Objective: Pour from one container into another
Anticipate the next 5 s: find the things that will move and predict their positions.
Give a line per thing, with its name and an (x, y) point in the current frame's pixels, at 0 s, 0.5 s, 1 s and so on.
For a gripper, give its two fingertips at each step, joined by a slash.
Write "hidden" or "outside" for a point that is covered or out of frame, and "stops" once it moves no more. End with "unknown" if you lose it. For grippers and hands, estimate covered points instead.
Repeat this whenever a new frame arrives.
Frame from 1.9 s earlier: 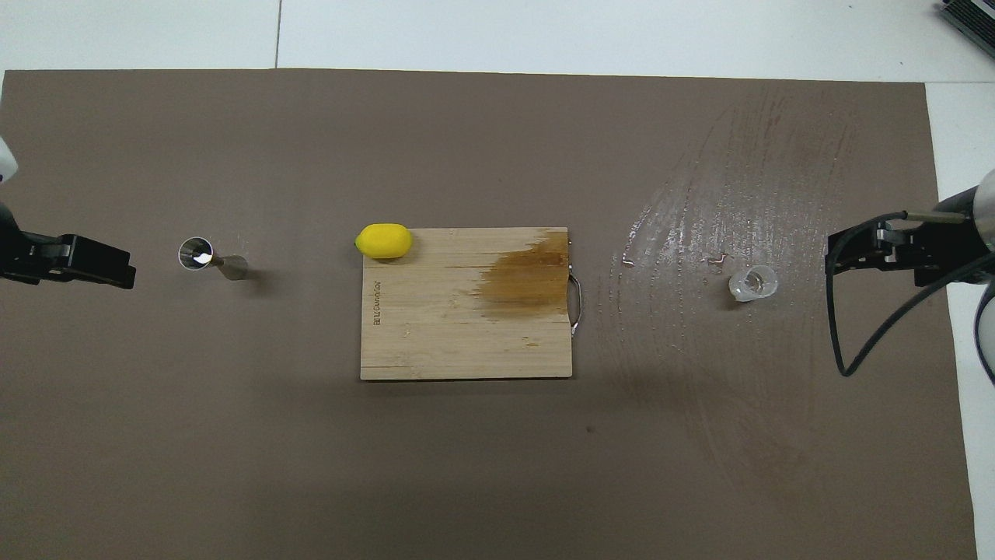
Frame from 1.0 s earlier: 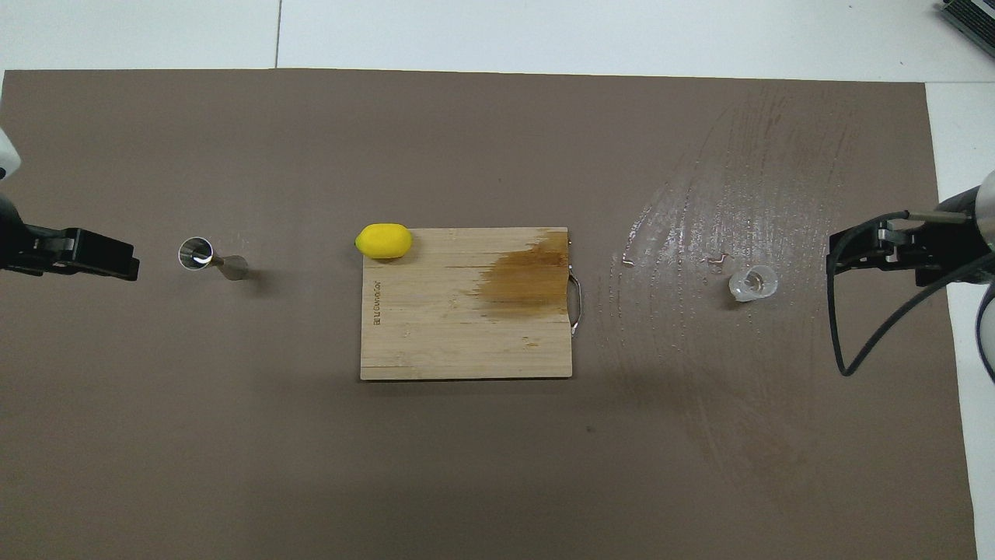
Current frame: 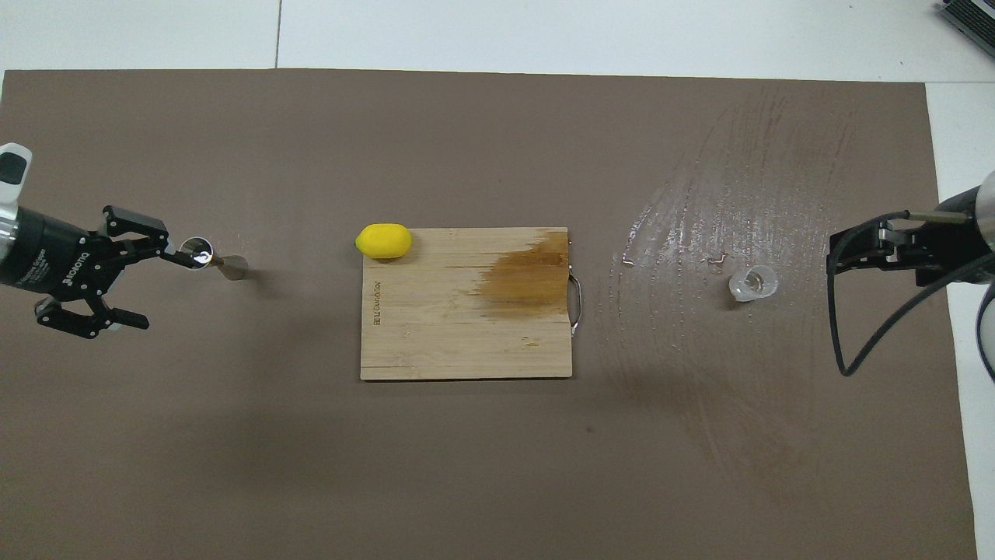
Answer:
steel jigger: (210, 258) (210, 258) (210, 258) (210, 258) (210, 258) (210, 258) (212, 258) (231, 240) (304, 213) (424, 223) (499, 256)
robot's left gripper: (186, 262)/(145, 318) (158, 213)/(180, 274) (162, 235)/(192, 282) (170, 236)/(202, 280) (177, 232)/(209, 273) (181, 232)/(211, 270) (188, 238)/(214, 273) (202, 236)/(219, 260) (292, 185)/(307, 213) (420, 194)/(438, 222) (500, 247)/(517, 274)

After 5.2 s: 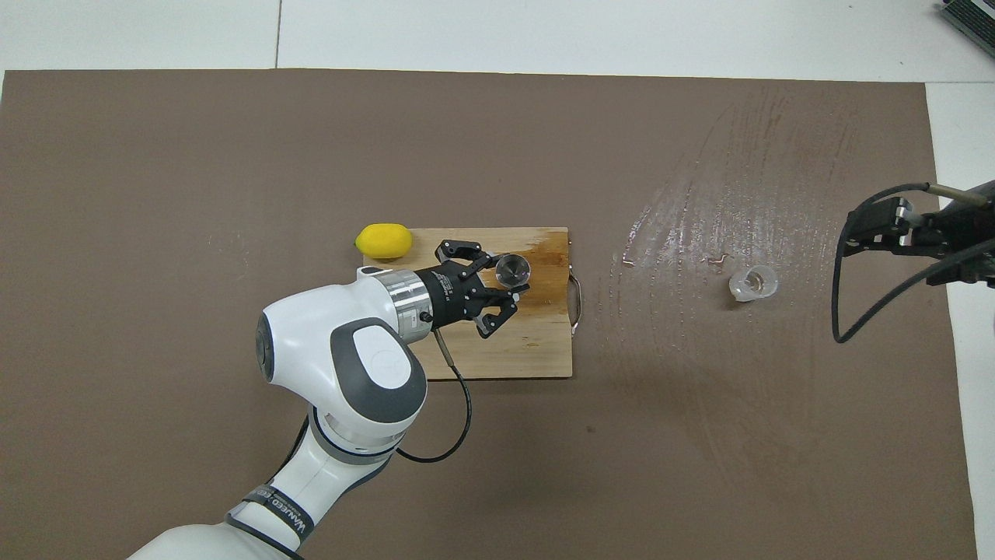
robot's left gripper: (507, 256)/(524, 283) (503, 253)/(520, 279) (496, 243)/(525, 287) (441, 185)/(478, 243) (274, 104)/(313, 177) (174, 94)/(184, 174) (170, 150)/(125, 205) (157, 220)/(81, 233) (140, 270)/(58, 270) (129, 274)/(42, 272) (131, 273)/(47, 274)
robot's right gripper: (928, 274)/(846, 247) (937, 272)/(856, 241) (899, 271)/(843, 215) (878, 272)/(845, 212) (829, 285)/(810, 226) (797, 307)/(788, 251) (782, 310)/(775, 257) (766, 303)/(763, 254) (757, 310)/(755, 260) (737, 304)/(734, 272) (740, 292)/(739, 263)

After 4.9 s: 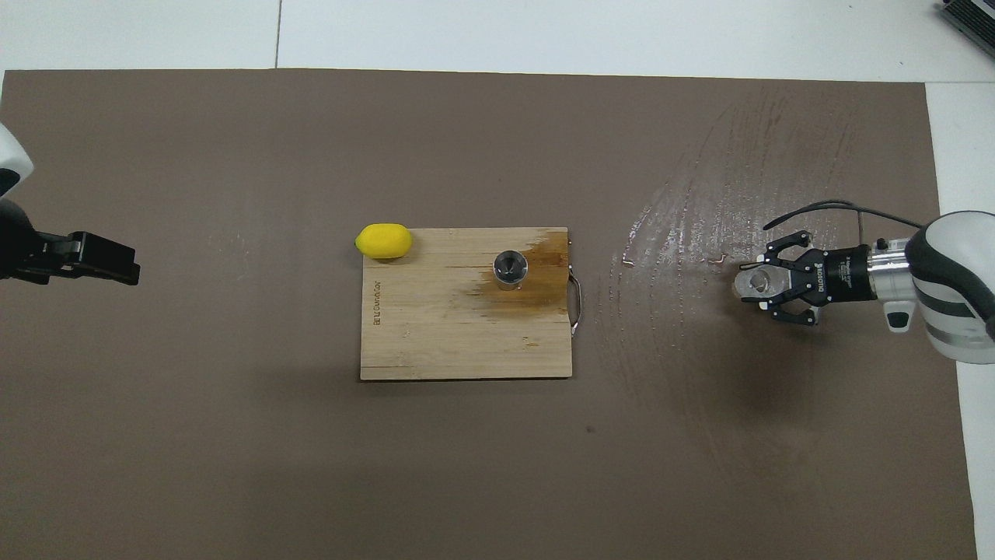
small clear glass cup: (759, 282) (721, 256) (647, 238) (595, 236) (561, 243) (542, 249) hidden hidden hidden hidden (529, 252)
robot's right gripper: (742, 298)/(740, 269) (702, 277)/(700, 246) (634, 255)/(635, 222) (553, 256)/(553, 222) (543, 258)/(539, 225) (541, 265)/(534, 232) (542, 267)/(530, 235) (541, 267)/(526, 237) (536, 267)/(520, 238) (521, 273)/(510, 241) (527, 268)/(520, 235)

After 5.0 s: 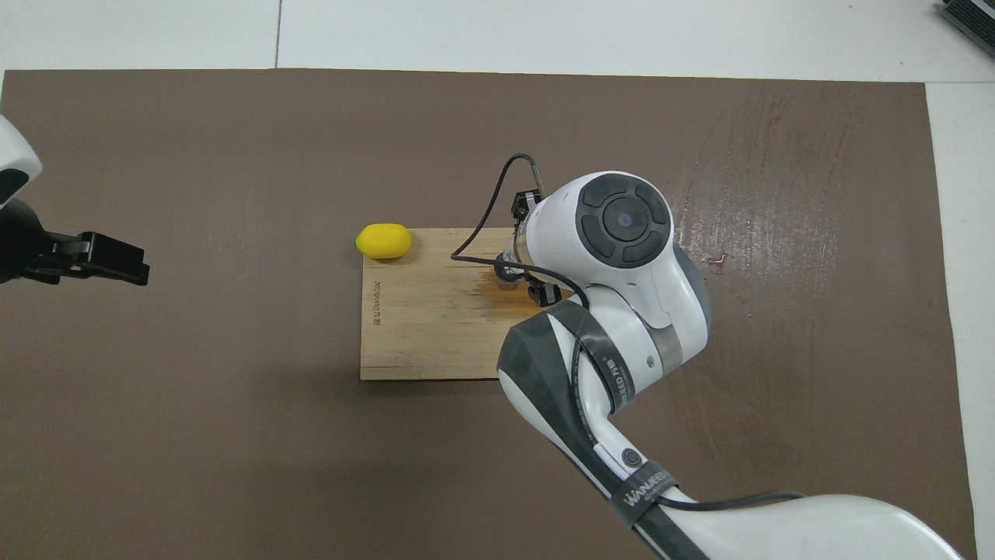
small clear glass cup: (529, 252) (550, 236) (596, 223) (653, 225) (714, 252) (732, 266) stops
robot's right gripper: (527, 268)/(520, 235) (532, 258)/(530, 225) (583, 242)/(586, 211) (631, 242)/(636, 213) (695, 268)/(696, 239) (715, 280)/(714, 253) (743, 291)/(742, 238) (796, 290)/(784, 233) (765, 295)/(715, 263) (798, 262)/(729, 249) (853, 253)/(773, 241)

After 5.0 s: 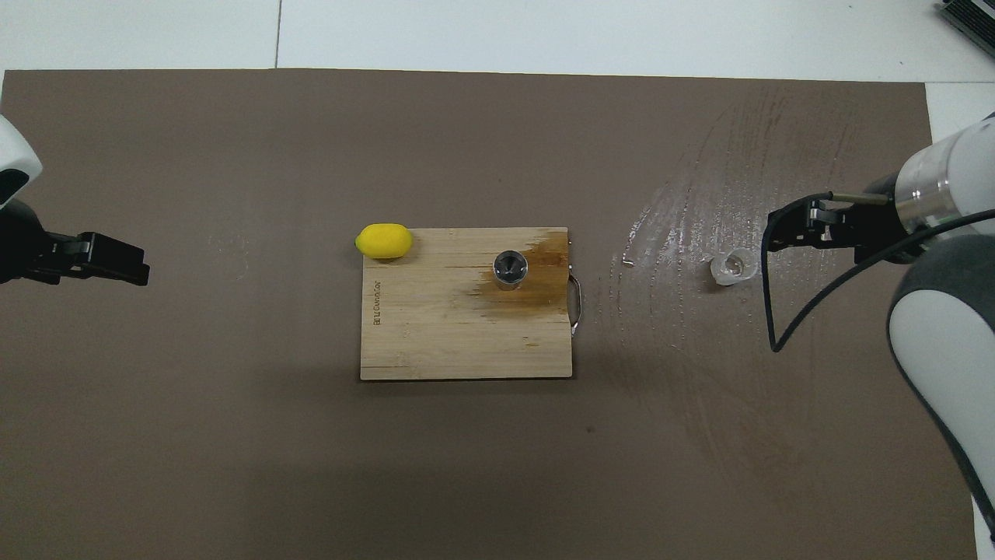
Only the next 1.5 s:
robot's right gripper: (854, 253)/(773, 242) (857, 271)/(776, 264) stops

